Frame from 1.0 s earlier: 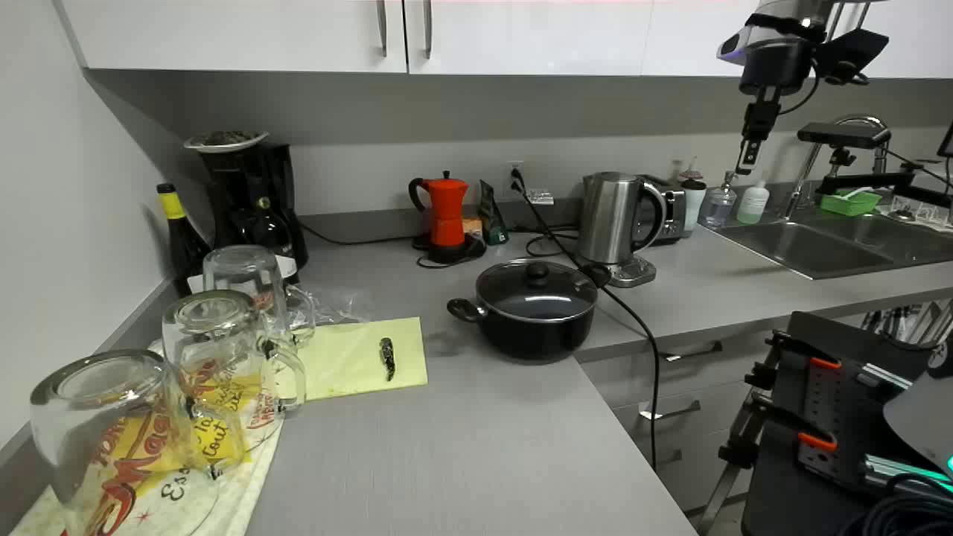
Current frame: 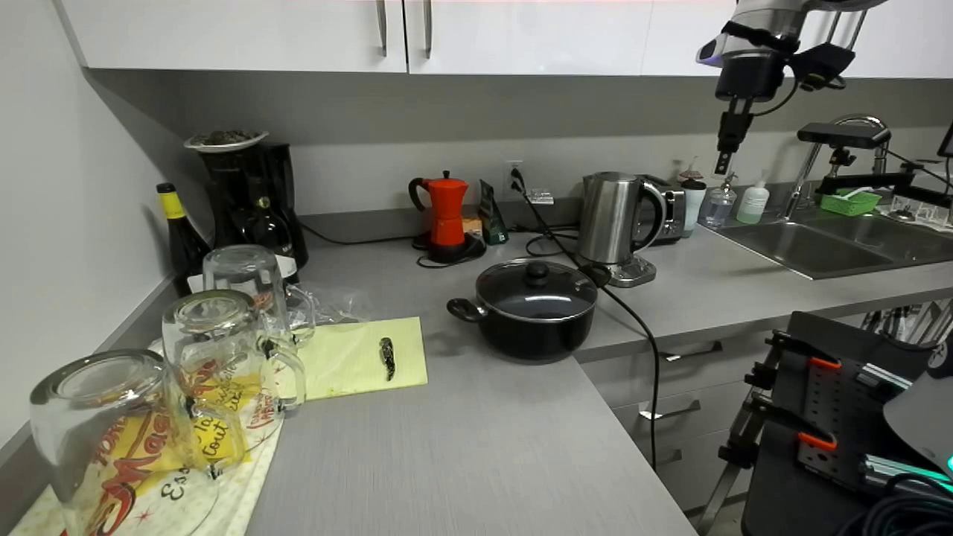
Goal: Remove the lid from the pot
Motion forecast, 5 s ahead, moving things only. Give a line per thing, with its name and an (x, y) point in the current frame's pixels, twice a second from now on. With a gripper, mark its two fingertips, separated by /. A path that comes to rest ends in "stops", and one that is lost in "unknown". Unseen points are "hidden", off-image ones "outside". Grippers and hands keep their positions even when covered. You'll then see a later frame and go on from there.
glass lid with black knob: (536, 289) (536, 289) (536, 289) (536, 289) (536, 289) (536, 289) (536, 289) (536, 284) (536, 278) (537, 275) (551, 307)
gripper: (719, 178)/(718, 179) (671, 185)/(661, 195) (622, 193)/(608, 207) (581, 213)/(565, 227) (559, 236)/(544, 252) (554, 254)/(539, 271) (550, 260)/(536, 277) (544, 267)/(537, 278) (542, 266)/(536, 275) (543, 246)/(538, 255) (552, 265)/(553, 279)

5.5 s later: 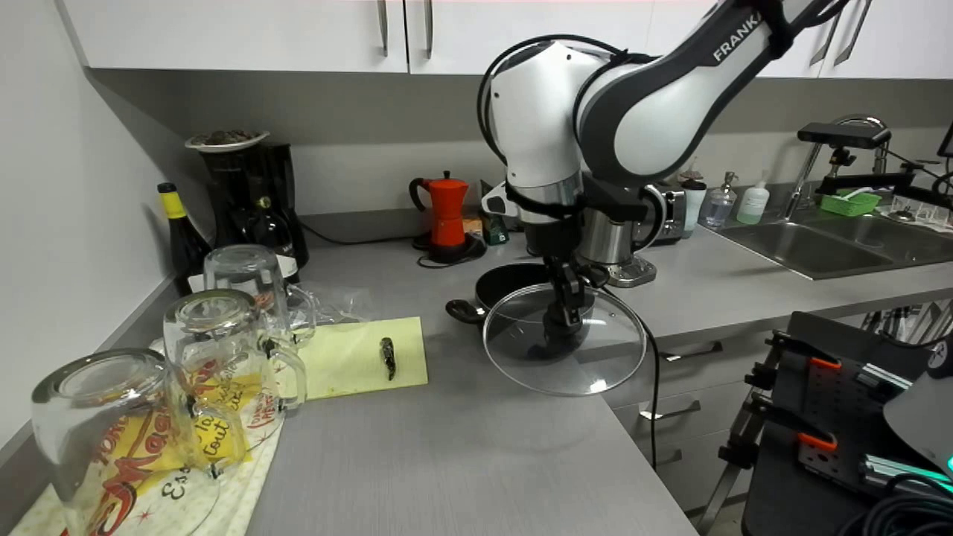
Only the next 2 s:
glass lid with black knob: (564, 338) (572, 383) (571, 421) (562, 444) (558, 459)
gripper: (561, 302)/(571, 320) (566, 339)/(584, 359) (562, 377)/(585, 398) (550, 405)/(575, 423) (548, 421)/(572, 438)

